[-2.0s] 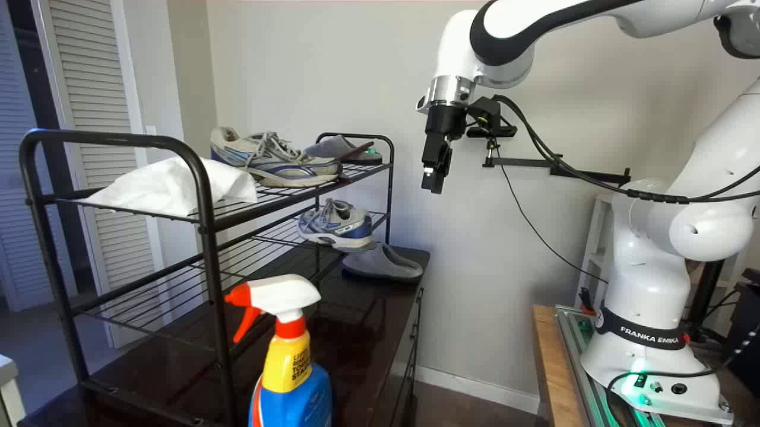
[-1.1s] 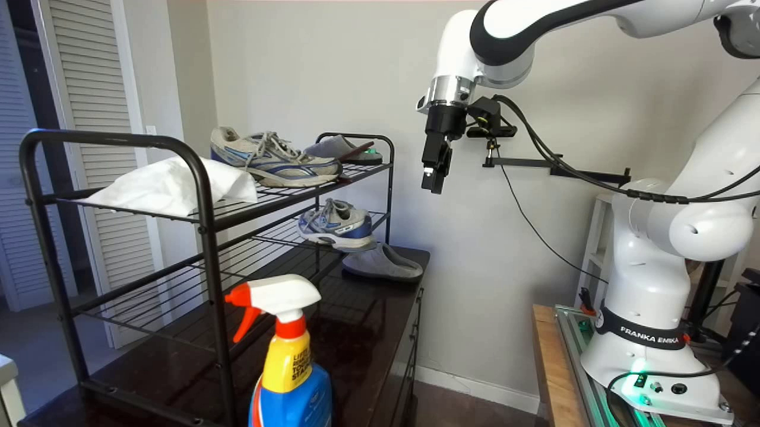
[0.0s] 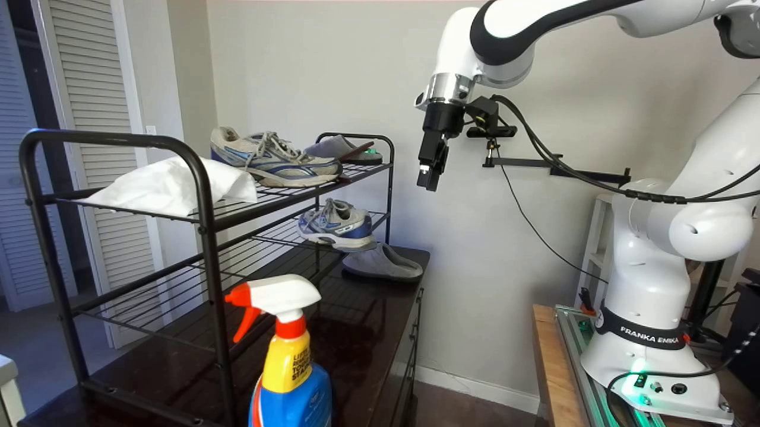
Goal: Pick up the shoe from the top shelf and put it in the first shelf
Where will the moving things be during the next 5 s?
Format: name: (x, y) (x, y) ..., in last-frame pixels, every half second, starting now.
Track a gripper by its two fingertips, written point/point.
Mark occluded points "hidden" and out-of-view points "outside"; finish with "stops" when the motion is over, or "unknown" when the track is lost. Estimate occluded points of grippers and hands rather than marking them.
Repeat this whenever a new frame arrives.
gripper: (431, 191)/(422, 188) (390, 155)/(385, 154) (342, 120)/(334, 123) (296, 103)/(283, 105) (290, 100)/(276, 102) (265, 86)/(253, 92) (247, 109)/(240, 119) (244, 128)/(240, 137) (255, 138)/(252, 145) (244, 141)/(241, 148) (237, 152)/(234, 156)

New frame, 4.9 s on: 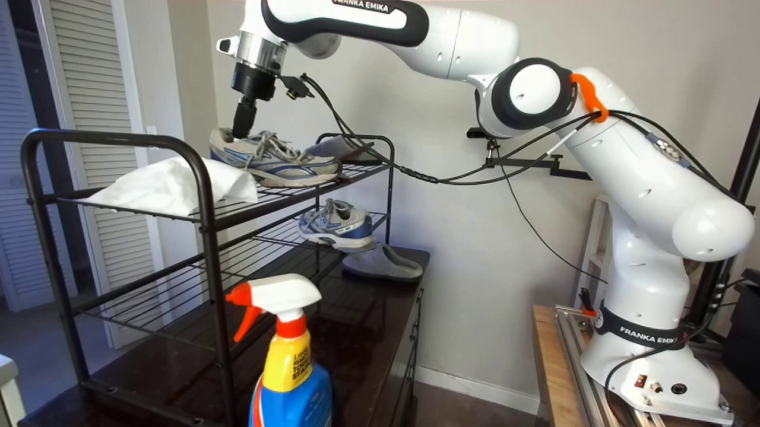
white and blue sneaker: (272, 161) (266, 133) (260, 105) (262, 72) (292, 38) (315, 41) (336, 50) (357, 60) (385, 80) (418, 109) (451, 139)
gripper: (239, 150)/(236, 155) (235, 154)/(234, 156) (223, 132)/(223, 133) (220, 54)/(222, 53) outside (266, 0)/(275, 0) (281, 10)/(290, 10) (333, 8)/(343, 10) (343, 59)/(352, 61) (381, 83)/(389, 85) (439, 117)/(445, 119)

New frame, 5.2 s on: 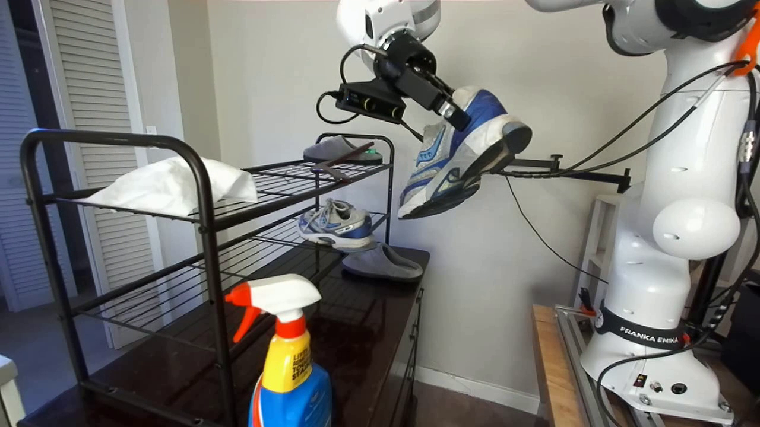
white and blue sneaker: (464, 151) (484, 165) (481, 182) (474, 199) (455, 207) (436, 215) (415, 224) (394, 233) (379, 238) (370, 239) (363, 239)
gripper: (467, 130)/(471, 132) (489, 140)/(493, 141) (498, 166)/(499, 167) (518, 181)/(517, 182) (502, 189)/(502, 190) (456, 206)/(458, 205) (432, 200)/(435, 199) (410, 222)/(413, 221) (396, 240)/(399, 238) (393, 244)/(396, 242) (387, 246)/(390, 244)

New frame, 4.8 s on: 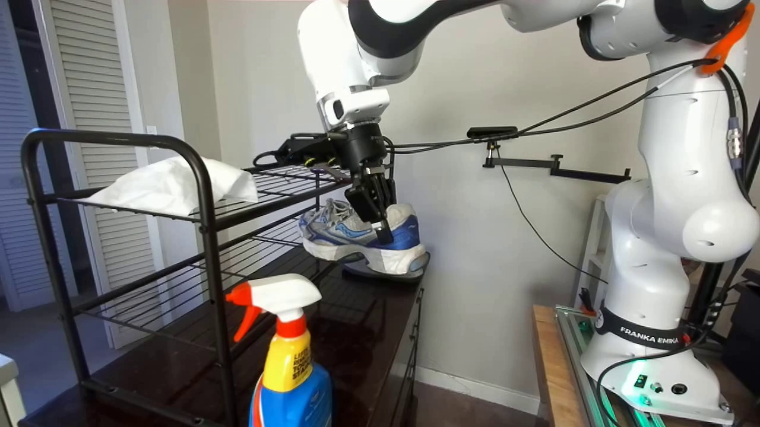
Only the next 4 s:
white and blue sneaker: (367, 240) (356, 239) (345, 239) (334, 238) (323, 237) (315, 235) (323, 250) (347, 277) (376, 307)
gripper: (387, 243)/(390, 241) (379, 247)/(382, 245) (362, 243)/(365, 241) (349, 244)/(353, 242) (338, 243)/(341, 241) (325, 239)/(328, 237) (324, 240)/(329, 237) (315, 235)/(335, 225) (312, 230)/(339, 218)

